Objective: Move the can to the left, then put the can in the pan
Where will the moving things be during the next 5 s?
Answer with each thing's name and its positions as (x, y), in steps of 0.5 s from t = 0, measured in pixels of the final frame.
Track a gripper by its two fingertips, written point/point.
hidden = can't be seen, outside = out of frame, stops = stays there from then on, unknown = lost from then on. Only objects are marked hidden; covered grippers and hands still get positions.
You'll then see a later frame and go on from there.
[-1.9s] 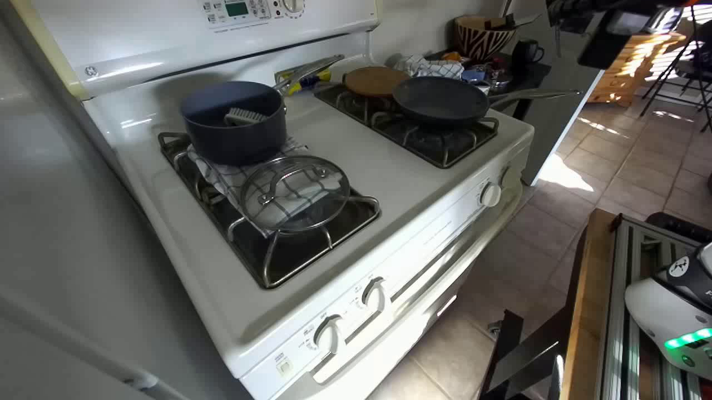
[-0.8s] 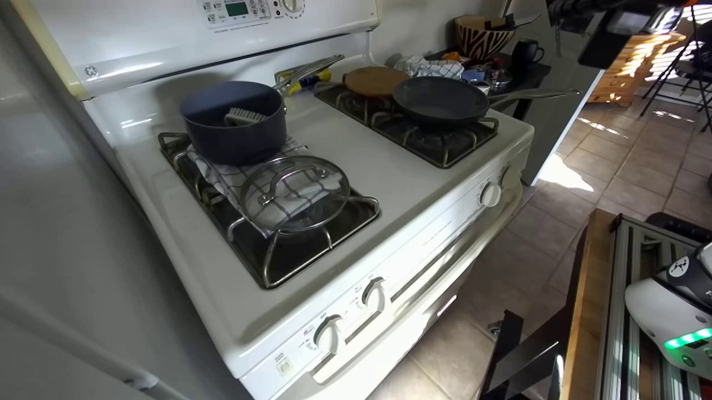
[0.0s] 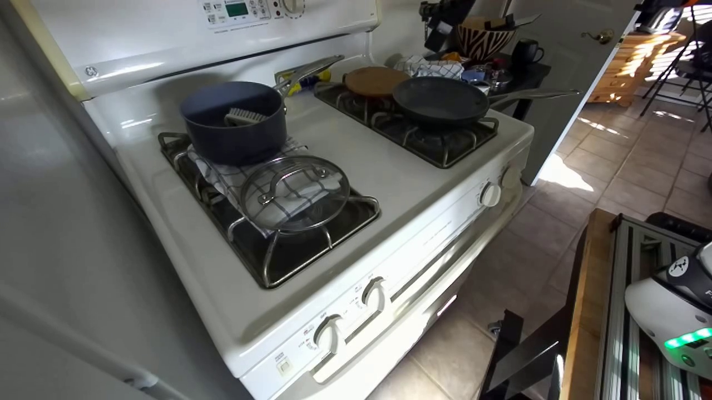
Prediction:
gripper: (433, 30)/(432, 50) (401, 25)/(401, 48) (402, 26)/(391, 49) (391, 22)/(365, 39) (387, 18)/(358, 33) (390, 43)/(356, 54) (367, 54)/(334, 60) (364, 50)/(332, 57) (348, 36)/(317, 41) (351, 57)/(324, 64) (371, 54)/(345, 61)

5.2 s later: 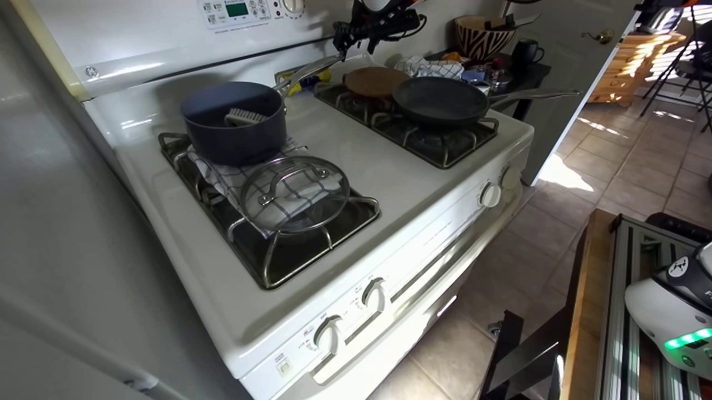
yellow and blue can: (303, 78) (302, 78) (298, 79) (292, 81) (283, 84) (278, 86) stops
dark blue saucepan: (237, 119) (237, 119) (237, 119) (237, 119) (237, 119) (236, 119) (235, 119) (230, 116) (222, 114) stops
gripper: (369, 52)/(343, 59) (359, 58)/(337, 68) (351, 59)/(328, 70) (338, 62)/(316, 71) (330, 64)/(308, 73) (324, 65)/(302, 75) (325, 66)/(303, 76) (332, 54)/(309, 64) (306, 59)/(281, 68) (298, 63)/(271, 71) (285, 68)/(258, 77)

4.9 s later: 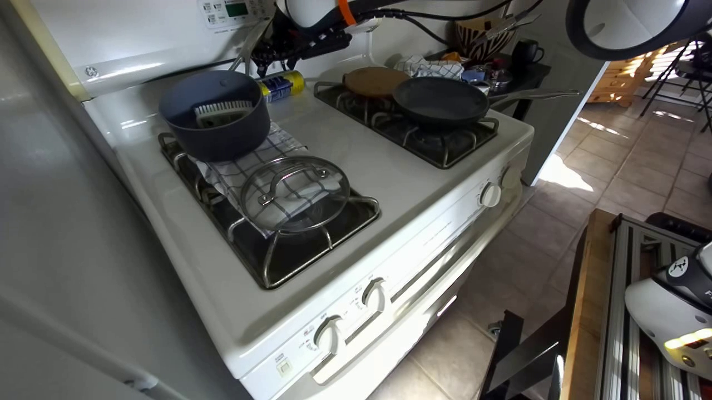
gripper: (289, 67)/(262, 75) (281, 71)/(255, 80) (297, 71)/(275, 83) (327, 33)/(306, 40) (312, 50)/(288, 58) (309, 54)/(283, 63) (295, 64)/(269, 73) (288, 65)/(263, 74) (285, 76)/(260, 85) (306, 93)/(285, 104) (301, 82)/(284, 94)

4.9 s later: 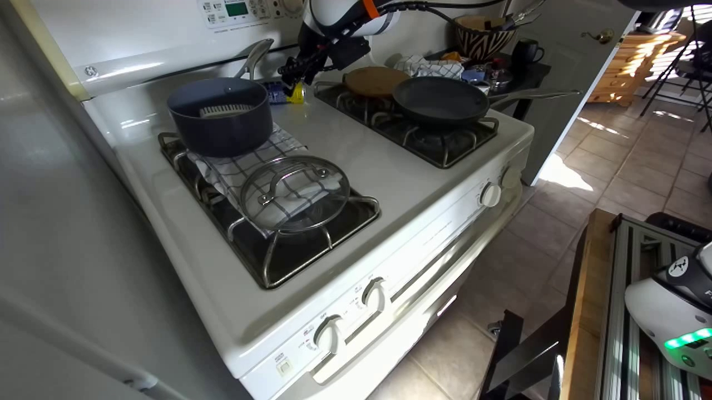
yellow and blue can: (275, 93) (280, 92) (288, 89) (303, 71) (318, 59) (332, 50) (345, 40) (350, 42) (353, 48) (348, 37) (325, 16)
gripper: (306, 84)/(289, 95) (293, 92)/(279, 107) (304, 93)/(296, 103) (319, 75)/(313, 83) (330, 63)/(326, 71) (357, 57)/(354, 64) (362, 49)/(357, 54) (364, 51)/(359, 56) (362, 54)/(363, 62) (355, 48)/(363, 55) (331, 30)/(344, 37)

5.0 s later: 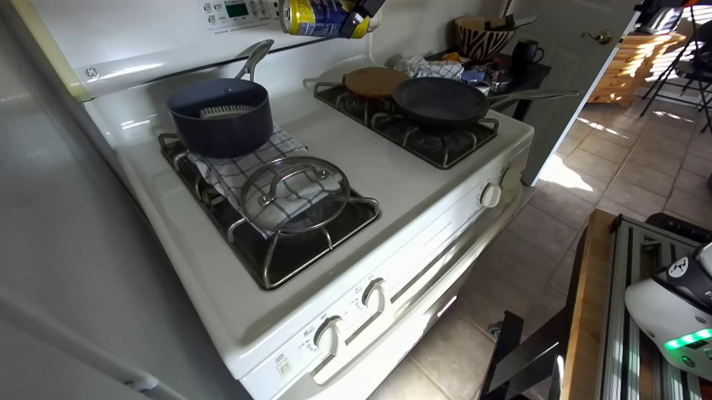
yellow and blue can: (325, 16) (308, 19) (305, 28) (348, 53) (411, 66) (439, 73) (447, 84) (452, 96) (452, 99) stops
gripper: (331, 30)/(344, 37) (304, 29)/(320, 37) (301, 40)/(318, 50) (354, 56)/(369, 69) (423, 69)/(432, 82) (452, 73)/(455, 85) (455, 87)/(456, 99) (461, 100)/(462, 112) (460, 101)/(459, 114) (458, 102)/(456, 115) (456, 107)/(455, 120)

